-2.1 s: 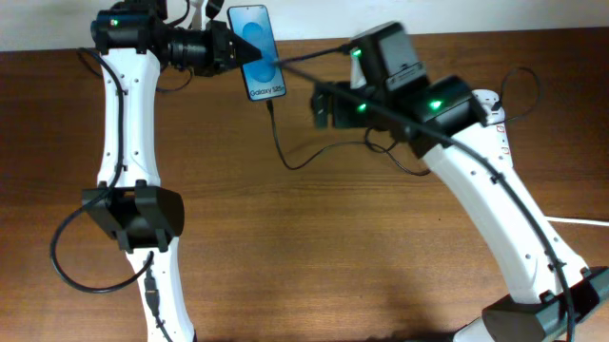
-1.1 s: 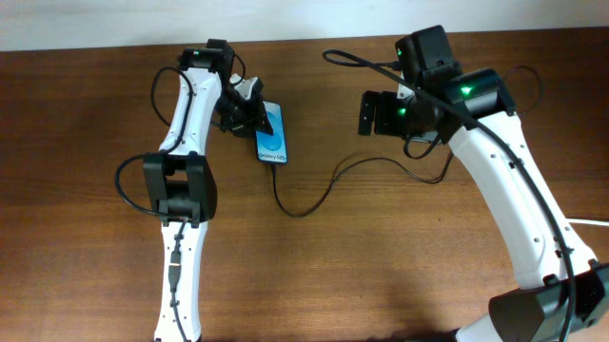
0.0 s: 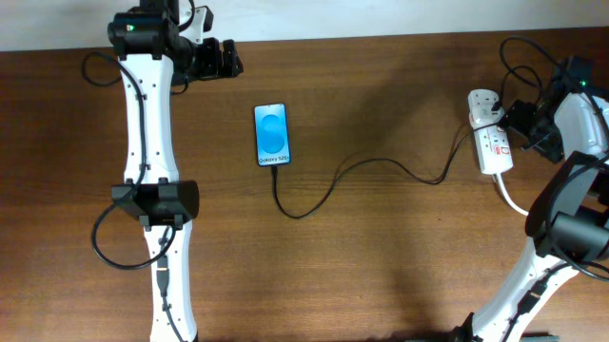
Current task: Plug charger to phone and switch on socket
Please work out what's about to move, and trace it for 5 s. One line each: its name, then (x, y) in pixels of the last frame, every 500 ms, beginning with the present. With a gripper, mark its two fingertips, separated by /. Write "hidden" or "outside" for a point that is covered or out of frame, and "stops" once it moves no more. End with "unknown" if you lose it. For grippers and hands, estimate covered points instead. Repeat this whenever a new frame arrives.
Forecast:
robot's right gripper: (506, 130)/(543, 153) (506, 129)/(540, 154) (501, 126)/(532, 152) (497, 130)/(528, 156) (500, 126)/(528, 155) (500, 129)/(528, 157) (501, 130)/(531, 158) (505, 129)/(534, 158) (500, 126)/(529, 154) (499, 128)/(528, 156) (506, 131)/(543, 162)

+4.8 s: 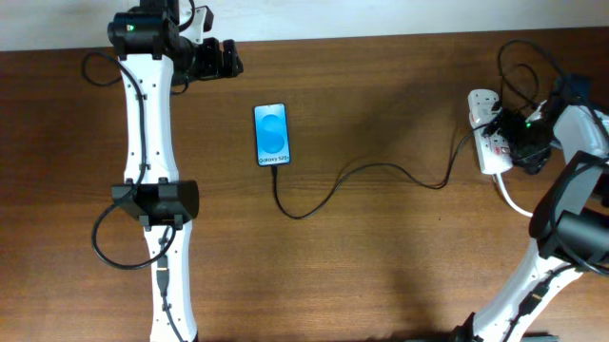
robot's left gripper: (203, 75)/(242, 67) (203, 75)/(242, 67) (203, 75)/(242, 67) (203, 75)/(242, 67) (203, 75)/(242, 67) (195, 75)/(236, 69) (184, 76)/(227, 70) (210, 71)/(266, 77) (162, 160)/(227, 172) (154, 180)/(215, 192) (133, 212)/(188, 205)
robot's right gripper: (484, 136)/(513, 163) (499, 202)/(546, 238) (482, 209)/(530, 238) (448, 213)/(499, 215) (425, 207)/(475, 200) stops

